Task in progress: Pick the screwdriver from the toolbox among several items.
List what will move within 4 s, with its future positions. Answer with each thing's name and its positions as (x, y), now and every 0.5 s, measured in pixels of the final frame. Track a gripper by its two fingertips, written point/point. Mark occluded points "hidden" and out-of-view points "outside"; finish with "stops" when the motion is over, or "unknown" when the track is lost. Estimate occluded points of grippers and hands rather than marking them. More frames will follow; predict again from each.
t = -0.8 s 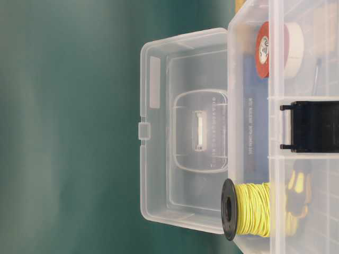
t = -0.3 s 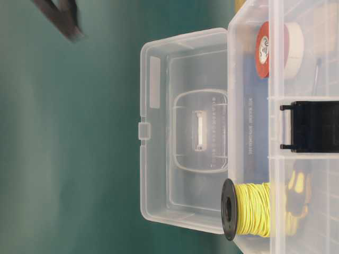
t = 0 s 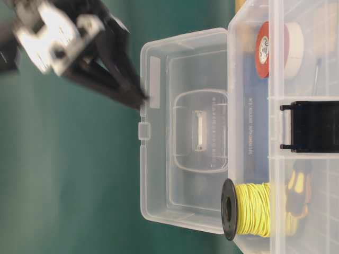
yellow and black screwdriver: (303, 159) (303, 159) (256, 147) (209, 134) (188, 134) (264, 176) (338, 218) (338, 204) (338, 198)
black robot gripper: (143, 107)/(149, 99) (262, 181)/(251, 156) (224, 173)/(219, 151) (187, 164)/(188, 146) (175, 162)/(180, 146) (257, 183)/(260, 166) (338, 204)/(338, 185) (337, 196)/(337, 187) (175, 103)/(179, 97)

